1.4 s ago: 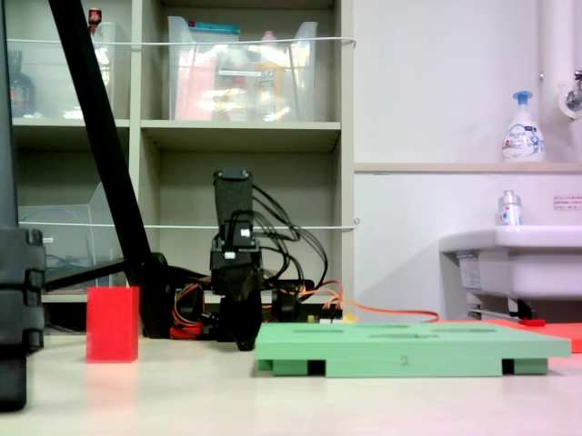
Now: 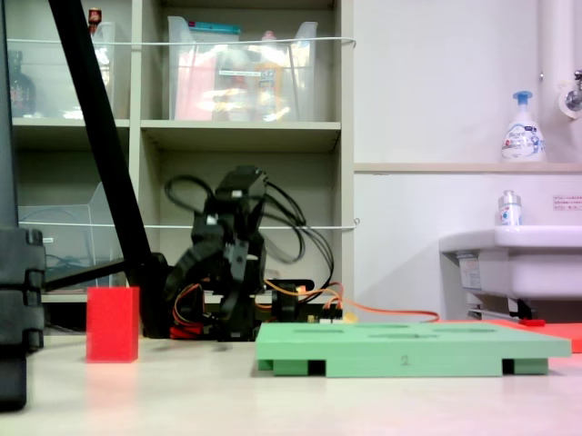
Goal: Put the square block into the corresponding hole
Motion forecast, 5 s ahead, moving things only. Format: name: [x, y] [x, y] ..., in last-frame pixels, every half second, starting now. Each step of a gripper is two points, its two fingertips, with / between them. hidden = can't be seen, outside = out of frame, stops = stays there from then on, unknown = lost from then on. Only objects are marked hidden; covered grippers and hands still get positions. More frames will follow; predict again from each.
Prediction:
red square block: [113, 324] [113, 324] [113, 324] [113, 324] [120, 321] [155, 296] [235, 266] [298, 279] [310, 286] [322, 293] [326, 302]
black robot gripper: [167, 300]/[225, 317] [124, 250]/[202, 287] [84, 238]/[181, 285] [48, 283]/[164, 325] [77, 309]/[158, 326] [127, 294]/[187, 301] [210, 265]/[266, 269] [269, 279]/[326, 283] [281, 287]/[338, 290] [294, 294]/[349, 298] [295, 302]/[355, 309]

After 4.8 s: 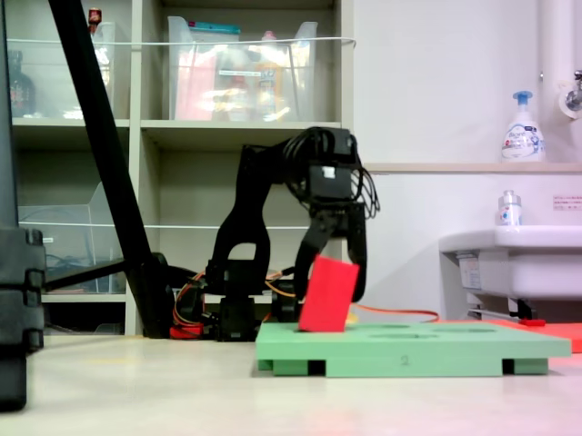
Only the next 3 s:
red square block: [328, 296] [323, 310] [317, 322] stops
black robot gripper: [300, 298]/[356, 302] [283, 300]/[354, 316] [262, 282]/[352, 312] [253, 177]/[335, 196] [227, 176]/[250, 181] [228, 307]/[242, 310] [238, 347]/[244, 349]

